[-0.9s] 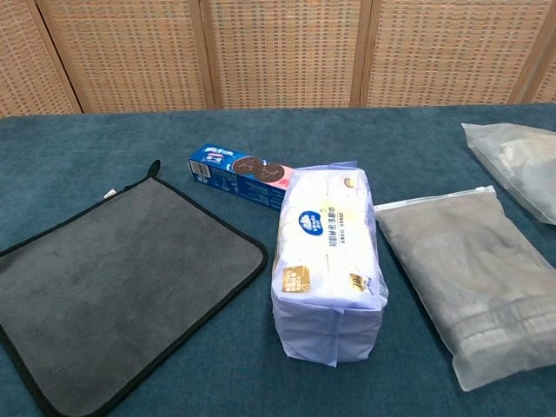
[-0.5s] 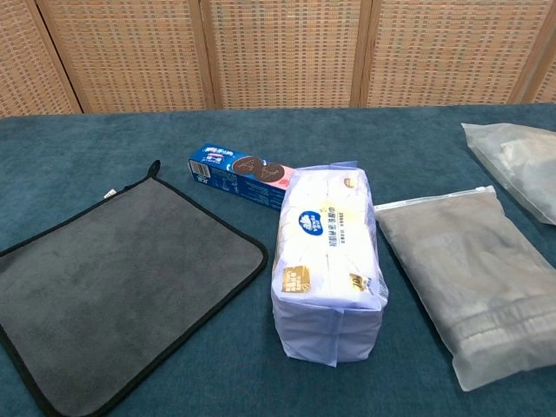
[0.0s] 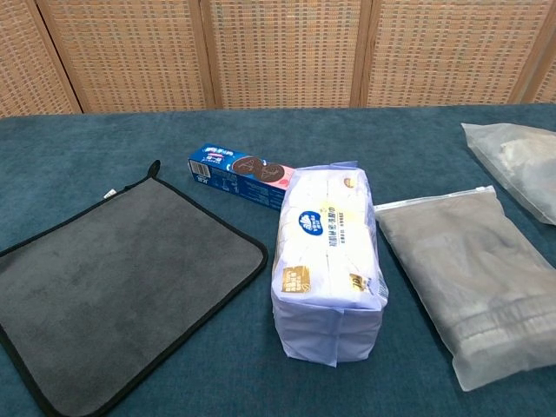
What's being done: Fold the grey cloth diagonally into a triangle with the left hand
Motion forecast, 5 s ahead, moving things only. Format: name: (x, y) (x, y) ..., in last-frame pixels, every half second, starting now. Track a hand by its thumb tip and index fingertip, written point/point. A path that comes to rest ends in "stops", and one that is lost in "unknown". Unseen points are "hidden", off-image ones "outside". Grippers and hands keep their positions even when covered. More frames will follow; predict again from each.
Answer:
left robot hand: outside outside (0, 343)/(8, 208) (16, 381)/(59, 248) (26, 413)/(102, 290) (39, 415)/(118, 300) (60, 415)/(129, 300) (74, 404)/(124, 316) (76, 401)/(94, 358) (79, 388)/(78, 371) (84, 374)/(78, 362)

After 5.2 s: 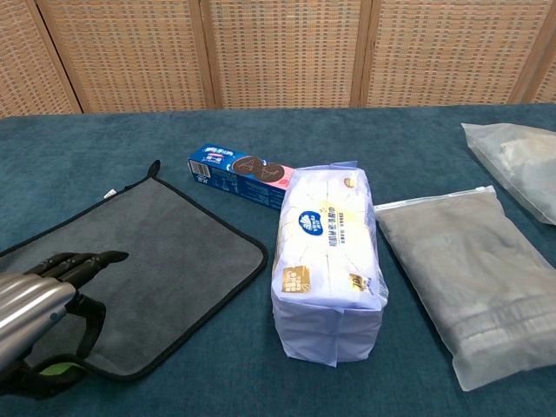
grey cloth with green underside: (111, 278) (114, 265) (117, 253) (119, 244) (120, 238) (120, 231) (121, 227) (121, 224) (121, 222) (121, 219) (123, 224)
left robot hand: (86, 369)/(81, 357) (102, 290)/(92, 279) (116, 225)/(107, 215) (130, 202)/(123, 193) (135, 187)/(128, 179) (142, 182)/(135, 174) (145, 179)/(139, 171) (146, 177)/(140, 169) (144, 174)/(138, 166) (140, 167)/(134, 160) (135, 184)/(145, 124)

